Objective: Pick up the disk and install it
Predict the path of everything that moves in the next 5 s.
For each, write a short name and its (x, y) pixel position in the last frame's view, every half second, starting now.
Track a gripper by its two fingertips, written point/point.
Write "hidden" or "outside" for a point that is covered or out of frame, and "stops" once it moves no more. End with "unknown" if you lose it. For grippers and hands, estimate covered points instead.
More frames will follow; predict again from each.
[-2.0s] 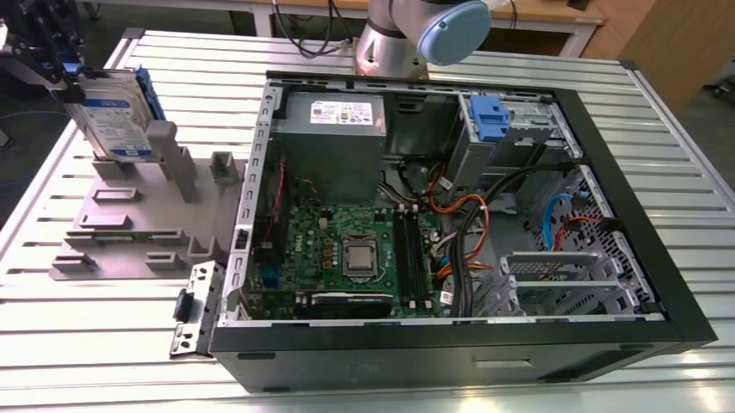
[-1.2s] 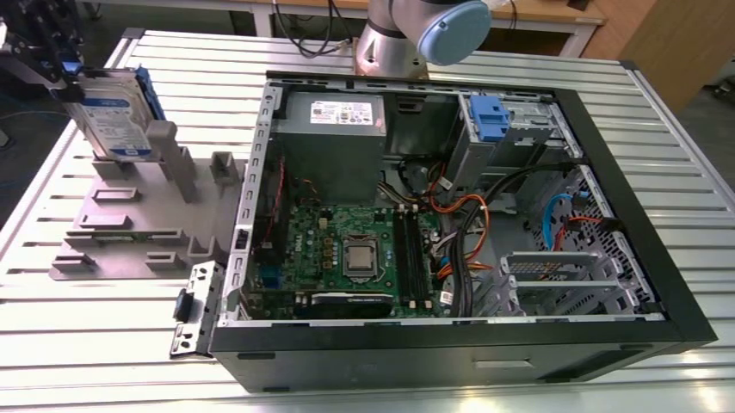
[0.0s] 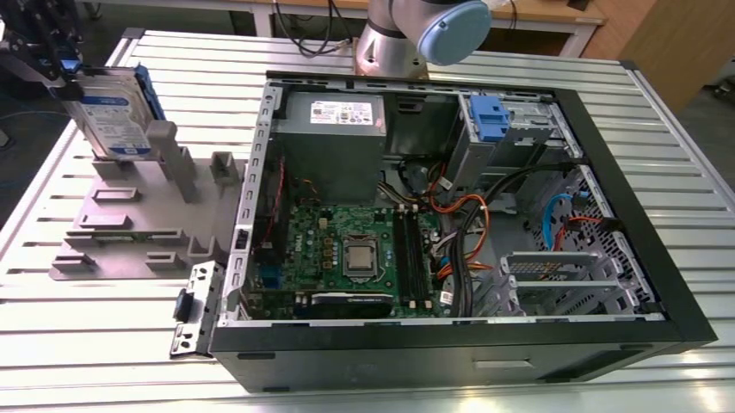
gripper: (82, 84)/(73, 98) (82, 84)/(73, 97) (82, 83)/(72, 97) (81, 83)/(72, 96) (81, 82)/(71, 95) (80, 81)/(71, 95) (80, 81)/(71, 94) (78, 77)/(68, 91) (75, 73)/(65, 86) stops

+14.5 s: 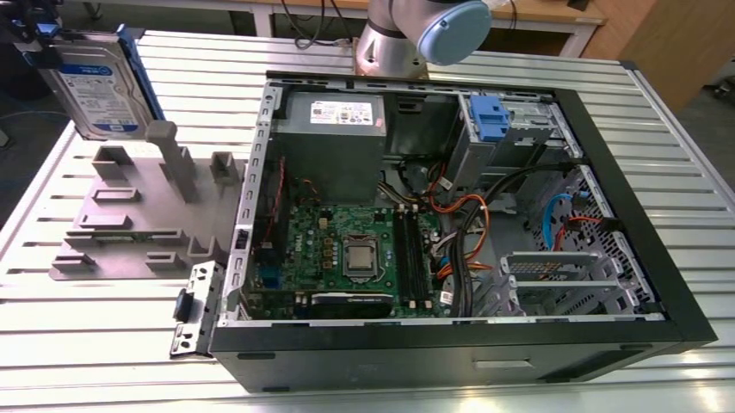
hard disk in blue caddy: (105, 87) (103, 85) (102, 84) (100, 82) (98, 79) (97, 76) (95, 74) (94, 72) stops
gripper: (63, 53)/(52, 66) (61, 51)/(51, 64) (60, 49)/(50, 62) (59, 46)/(48, 59) (56, 43)/(45, 56) (54, 39)/(43, 52) (53, 37)/(41, 50) (52, 35)/(40, 48) (51, 33)/(39, 46) stops

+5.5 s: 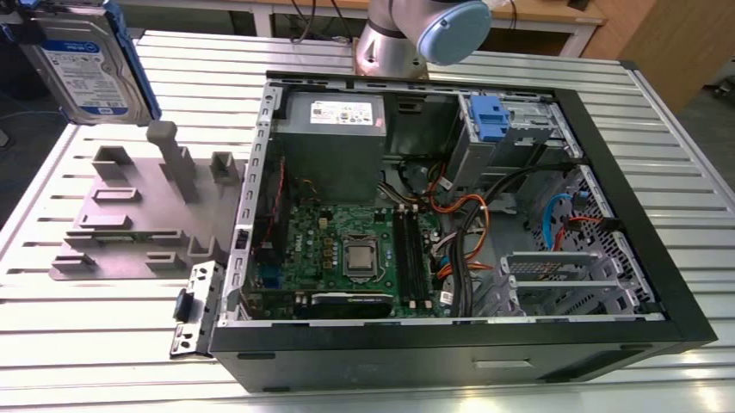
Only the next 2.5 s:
gripper: (47, 29)/(35, 41) (46, 27)/(34, 40) (45, 25)/(32, 37) (43, 22)/(31, 35) (41, 20)/(29, 32) (39, 17)/(27, 29)

